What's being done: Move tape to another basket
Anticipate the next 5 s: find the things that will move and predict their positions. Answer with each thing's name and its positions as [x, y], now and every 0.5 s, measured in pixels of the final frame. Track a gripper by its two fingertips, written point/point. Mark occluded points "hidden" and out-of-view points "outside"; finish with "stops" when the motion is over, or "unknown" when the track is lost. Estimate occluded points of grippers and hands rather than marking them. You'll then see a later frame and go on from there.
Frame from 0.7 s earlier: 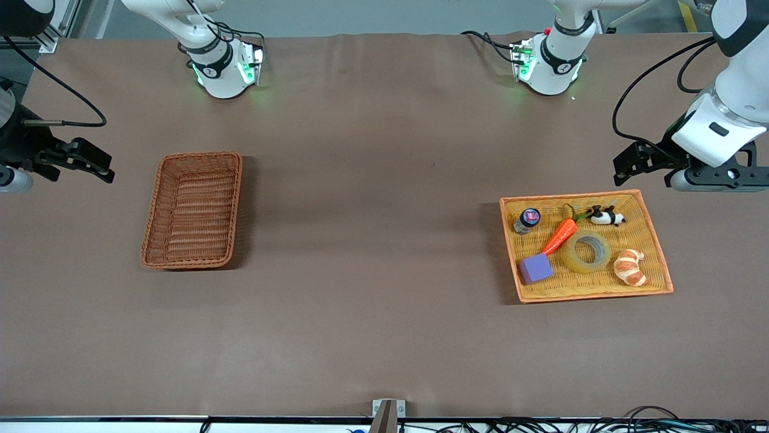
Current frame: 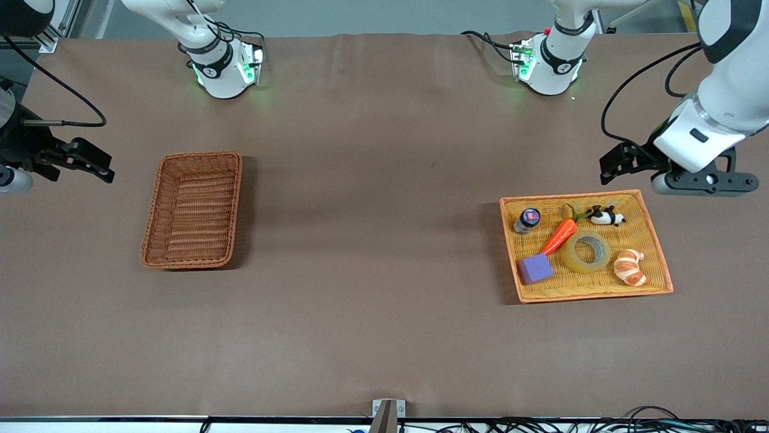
yellowish tape roll: [586, 251] [586, 251] [586, 251] [586, 252] [585, 253] [587, 250] [549, 236] [466, 229] [412, 226] [357, 222] [351, 222]
robot's left gripper: [604, 181]/[650, 183] [603, 207]/[645, 208] [615, 243]/[652, 242] [593, 255]/[623, 254] [582, 260]/[603, 258] [594, 253]/[601, 253] [575, 240]/[583, 242] [452, 231]/[460, 233] [384, 224]/[392, 225] [360, 221]/[367, 223] [351, 224]/[376, 231]
robot's right gripper: [60, 176]/[110, 178] [60, 176]/[110, 178] [59, 176]/[109, 178] [59, 176]/[109, 178] [59, 176]/[109, 178] [58, 177]/[108, 179] [58, 177]/[108, 179] [59, 177]/[109, 178] [59, 176]/[109, 178] [61, 176]/[111, 178] [75, 176]/[125, 176]

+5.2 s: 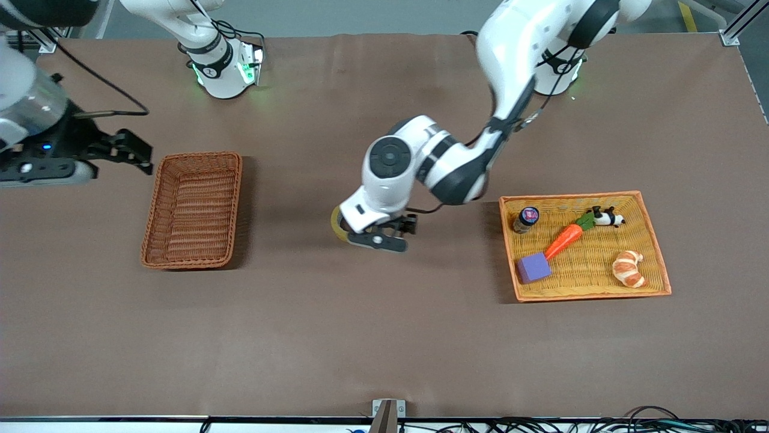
yellowish tape roll: [352, 221] [352, 221] [352, 221] [352, 221] [350, 225] [348, 229] [326, 231] [249, 225] [180, 218] [201, 210] [204, 214]
robot's left gripper: [365, 226]/[399, 233] [439, 233]/[481, 237] [503, 218]/[549, 223] [557, 210]/[604, 211] [568, 201]/[615, 201] [587, 178]/[635, 180] [600, 176]/[647, 180] stops
robot's right gripper: [98, 174]/[148, 170] [236, 194]/[279, 189] [315, 222]/[350, 220] [316, 226]/[347, 222] [320, 229]/[351, 225] [331, 231]/[342, 230] [312, 237]/[319, 237] [181, 235]/[191, 234] [155, 224]/[164, 223] [179, 216]/[186, 215] [167, 225]/[189, 221]

